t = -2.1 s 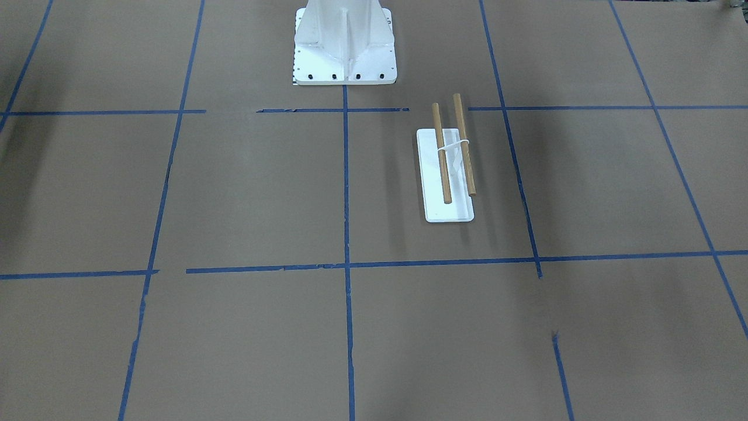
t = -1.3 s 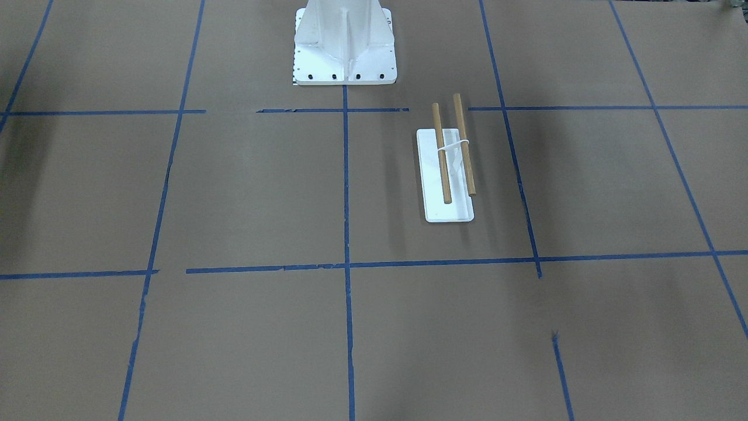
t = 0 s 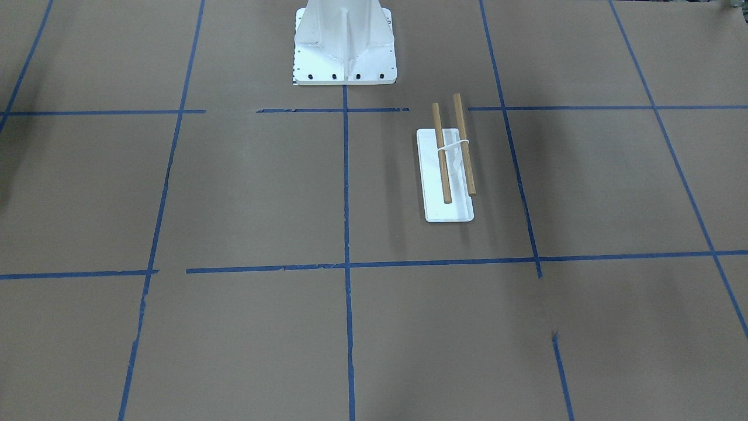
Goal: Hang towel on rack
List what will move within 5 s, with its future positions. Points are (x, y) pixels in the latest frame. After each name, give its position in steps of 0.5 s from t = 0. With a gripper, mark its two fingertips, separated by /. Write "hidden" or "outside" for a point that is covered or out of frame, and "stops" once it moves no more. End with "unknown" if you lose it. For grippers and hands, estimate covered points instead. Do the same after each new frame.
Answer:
purple towel: hidden hidden hidden hidden hidden hidden (266, 223) (309, 181) (333, 155) (339, 143) (344, 132)
robot's left gripper: outside outside outside outside outside outside/(699, 219) (593, 210)/(562, 209) (433, 159)/(404, 158) (394, 138)/(364, 139) (389, 138)/(361, 139) (378, 137)/(360, 138)
robot's right gripper: outside outside outside outside outside (109, 285)/(106, 285) (267, 202)/(265, 203) (318, 149)/(316, 151) (329, 129)/(326, 131) (338, 111)/(336, 114) (344, 106)/(342, 108)

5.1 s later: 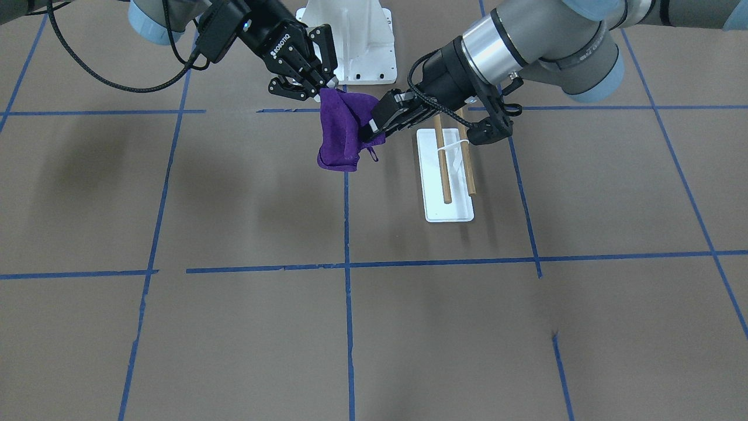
purple towel: (346, 129) (363, 143) (380, 156) (391, 167) (377, 165) (361, 140) (370, 115) (414, 116) (457, 117) (457, 123) (452, 130)
robot's left gripper: (374, 137)/(362, 137) (367, 132)/(366, 132) (366, 129)/(365, 129) (366, 125)/(365, 125) (359, 118)/(359, 118) (350, 104)/(349, 104) (372, 73)/(371, 73) (437, 81)/(437, 81) (511, 90)/(511, 91) (543, 140)/(542, 141) (556, 152)/(549, 156)
robot's right gripper: (344, 104)/(342, 107) (346, 100)/(344, 102) (338, 72)/(315, 99) (271, 80)/(241, 111) (192, 132)/(151, 150) (87, 163)/(33, 172) outside outside outside outside outside

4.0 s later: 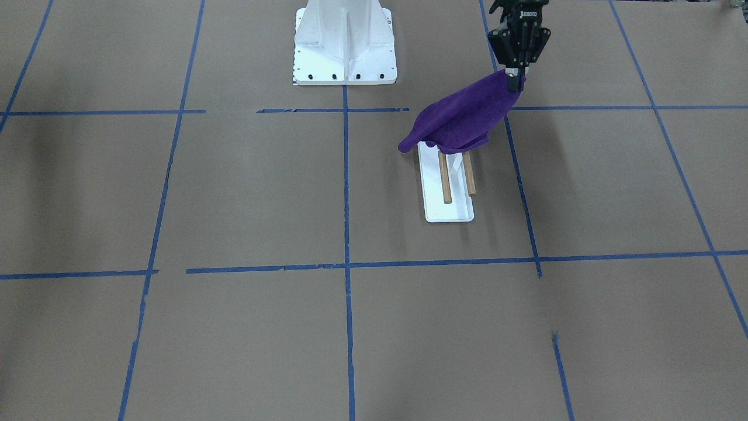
purple towel: (460, 117) (456, 124) (452, 131) (448, 138) stops
robot's left gripper: (515, 93)/(514, 93) (545, 143)/(544, 143) (557, 151)/(548, 156) (554, 133)/(516, 145) (577, 131)/(530, 137) (649, 147)/(594, 147) outside/(694, 163) outside outside outside outside

